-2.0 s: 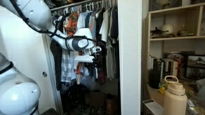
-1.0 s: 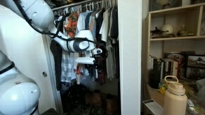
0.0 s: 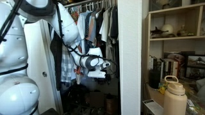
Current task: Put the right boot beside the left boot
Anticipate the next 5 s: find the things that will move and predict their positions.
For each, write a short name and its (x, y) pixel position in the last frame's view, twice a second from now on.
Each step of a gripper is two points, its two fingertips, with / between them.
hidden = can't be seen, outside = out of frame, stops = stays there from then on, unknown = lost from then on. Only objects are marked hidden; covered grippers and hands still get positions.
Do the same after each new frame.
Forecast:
brown leather boot: (111, 104) (111, 104) (111, 104) (111, 104) (111, 104) (111, 104) (111, 104) (111, 104) (111, 104) (110, 99) (107, 94)
gripper: (109, 84)/(100, 83) (109, 88)/(101, 87) (111, 93)/(102, 91) (111, 98)/(102, 97) (111, 97)/(103, 97) (110, 96)/(102, 96) (110, 101)/(103, 101) (110, 102)/(107, 102) (109, 101)/(108, 101) (109, 92)/(109, 93) (106, 87)/(106, 87)

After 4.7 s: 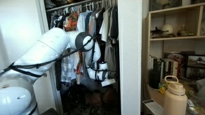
brown leather boot: (110, 96) (106, 92) (104, 90) (103, 90) (101, 90) (101, 91) (101, 93) (102, 94) stops
gripper: (108, 89)/(108, 89) (105, 86)/(104, 87) (103, 86)/(103, 87) (103, 86)/(103, 86) (102, 84)/(102, 85) (100, 84)/(100, 84) (101, 84)/(101, 85) (103, 82)/(103, 85) (104, 78)/(102, 84) (104, 72)/(101, 77) (104, 67)/(98, 72)

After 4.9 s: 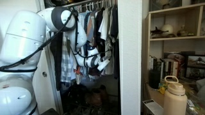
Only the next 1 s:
gripper: (105, 68)/(100, 73) (102, 65)/(95, 69) (99, 65)/(90, 69)

